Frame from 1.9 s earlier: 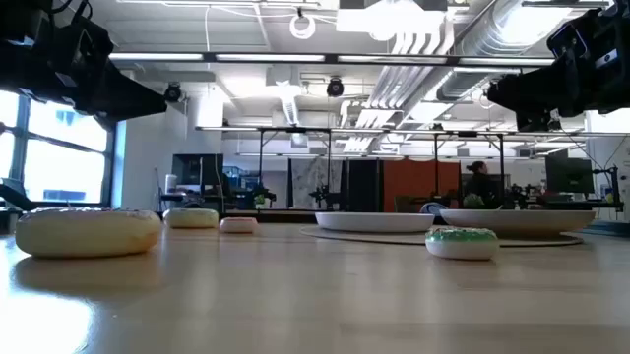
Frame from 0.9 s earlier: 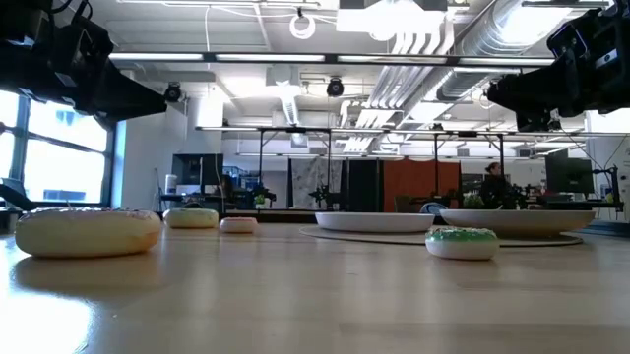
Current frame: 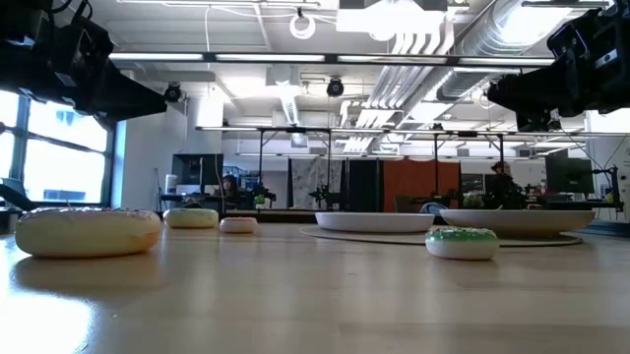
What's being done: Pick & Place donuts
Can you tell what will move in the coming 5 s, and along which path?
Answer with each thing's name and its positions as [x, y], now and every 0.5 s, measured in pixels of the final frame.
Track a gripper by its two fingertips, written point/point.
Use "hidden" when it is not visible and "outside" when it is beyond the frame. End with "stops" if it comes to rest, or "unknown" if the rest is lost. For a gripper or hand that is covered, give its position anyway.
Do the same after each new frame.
robot's left gripper: [166, 111]/[165, 105] [166, 111]/[165, 105] [166, 111]/[165, 105] [166, 111]/[165, 105] [166, 111]/[165, 105] [166, 111]/[165, 105] [168, 104]/[167, 97] [171, 94]/[170, 87] [175, 74]/[175, 65] [202, 73]/[203, 65] [231, 137]/[235, 134]
robot's right gripper: [497, 89]/[488, 97] [497, 89]/[488, 97] [497, 89]/[488, 97] [497, 89]/[488, 96] [497, 89]/[488, 97] [497, 89]/[488, 96] [497, 89]/[488, 96] [497, 89]/[488, 97] [496, 80]/[487, 86] [488, 84]/[483, 90] [484, 81]/[480, 85]

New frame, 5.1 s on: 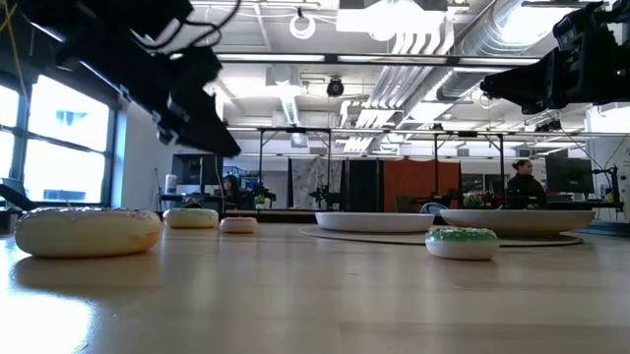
small pink-frosted donut: [238, 225] [238, 225] [237, 225] [233, 226] [310, 160] [332, 179] [345, 207] hidden hidden hidden hidden
robot's left gripper: [234, 155]/[238, 152] [250, 204]/[256, 206] [242, 217]/[249, 217] [237, 223]/[237, 223] [312, 149]/[312, 149] [339, 181]/[339, 181] [342, 200]/[346, 200] [341, 177]/[346, 175] [281, 134]/[283, 132] [267, 146]/[268, 143] [267, 144]/[268, 141]
robot's right gripper: [484, 81]/[480, 85] [484, 81]/[480, 85] [484, 81]/[480, 85] [484, 81]/[480, 85] [484, 80]/[480, 84] [481, 84]/[479, 87] [481, 84]/[479, 87] [485, 56]/[482, 62] [478, 61]/[473, 71] [423, 61]/[416, 72] [430, 158]/[416, 169]

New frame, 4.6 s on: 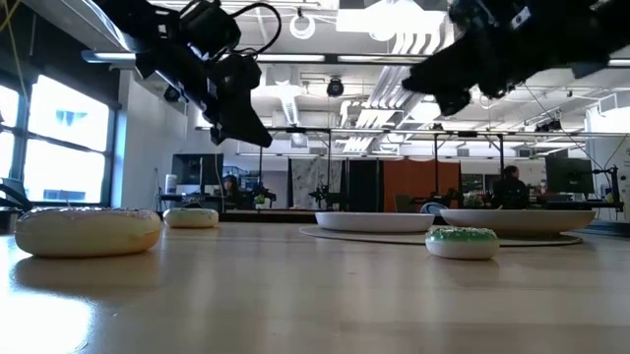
small green-frosted donut: [462, 243] [462, 243] [462, 243] [462, 243] [451, 231] [398, 174] [385, 182] [392, 211] hidden hidden hidden
robot's right gripper: [410, 74]/[402, 85] [445, 180]/[431, 190] [468, 230]/[458, 234] [455, 214]/[446, 221] [447, 237]/[439, 240] [375, 145]/[375, 146] [385, 188]/[386, 189] [387, 200]/[392, 201] [371, 149]/[376, 153] [435, 74]/[429, 91] [583, 119]/[558, 138]

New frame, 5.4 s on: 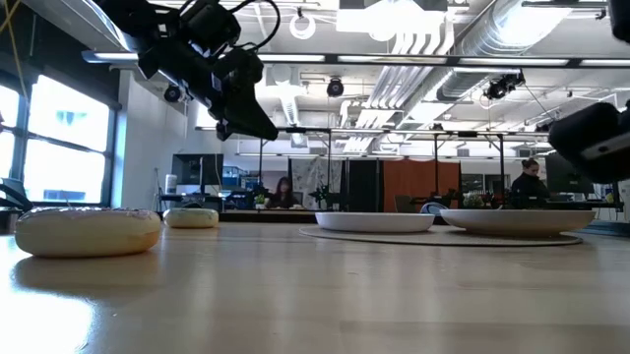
robot's left gripper: [275, 136]/[276, 133] [275, 137]/[276, 134] [275, 137]/[276, 134] [282, 128]/[283, 125] [288, 117]/[289, 114] [298, 94]/[299, 91] [286, 111]/[287, 108] stops
robot's right gripper: outside outside outside outside outside [391, 174]/[391, 174] [381, 193]/[382, 193] [377, 188]/[384, 188] [334, 135]/[337, 140] [564, 141]/[562, 150] outside

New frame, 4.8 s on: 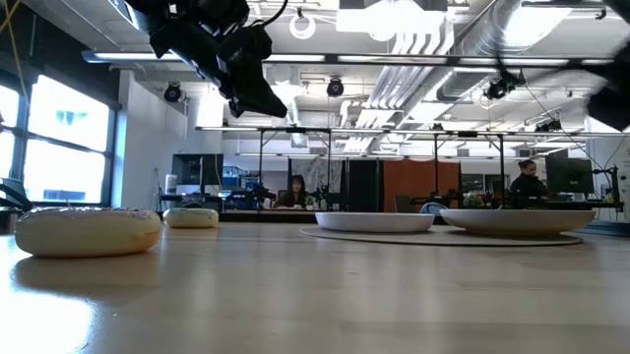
small cream donut with dark frosting: hidden hidden hidden hidden [407, 196] [410, 206] [406, 207] [385, 194] [350, 181] [345, 193] hidden
robot's left gripper: [284, 114]/[284, 111] [284, 113]/[285, 111] [284, 113]/[285, 111] [286, 112]/[286, 109] [283, 115]/[284, 112] [282, 116]/[282, 114] [282, 117]/[282, 114] [331, 151]/[332, 149] [328, 174]/[330, 173] [324, 195]/[326, 195] [321, 197]/[323, 197]
robot's right gripper: outside outside outside [409, 119]/[410, 119] [410, 205]/[412, 204] [410, 210]/[414, 209] [407, 212]/[415, 211] [398, 197]/[406, 198] [343, 186]/[351, 189] [344, 192]/[352, 196] [355, 192]/[363, 195]

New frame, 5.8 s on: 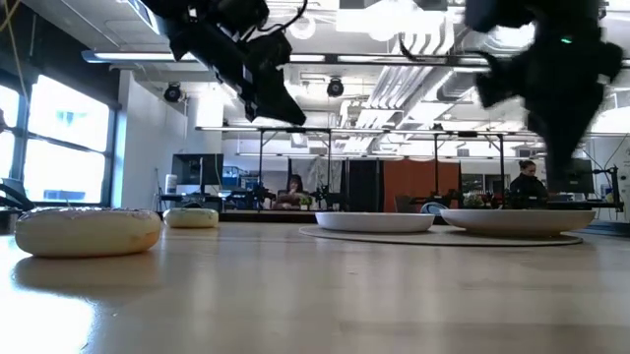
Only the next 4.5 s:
large pale-frosted donut: hidden hidden [552, 199] [491, 169] [462, 163] [483, 188] [504, 212] [508, 217] stops
large mint-frosted donut: [191, 218] [191, 218] [191, 218] [191, 218] [191, 218] [191, 218] [191, 218] [191, 218] [195, 217] [215, 209]
robot's left gripper: [302, 123]/[303, 121] [297, 128]/[298, 126] [268, 106]/[268, 103] [244, 85]/[244, 81] [211, 66]/[208, 59] [196, 82]/[193, 76] [176, 149]/[173, 146] [202, 185]/[200, 190] [196, 210]/[199, 217] [233, 197]/[234, 197]
robot's right gripper: [557, 178]/[555, 181] outside [628, 237]/[628, 237] [428, 128]/[428, 128] [506, 156]/[506, 156] [505, 198]/[505, 198] [507, 205]/[514, 202] [492, 206]/[503, 206] [449, 171]/[456, 172] [414, 154]/[420, 155]

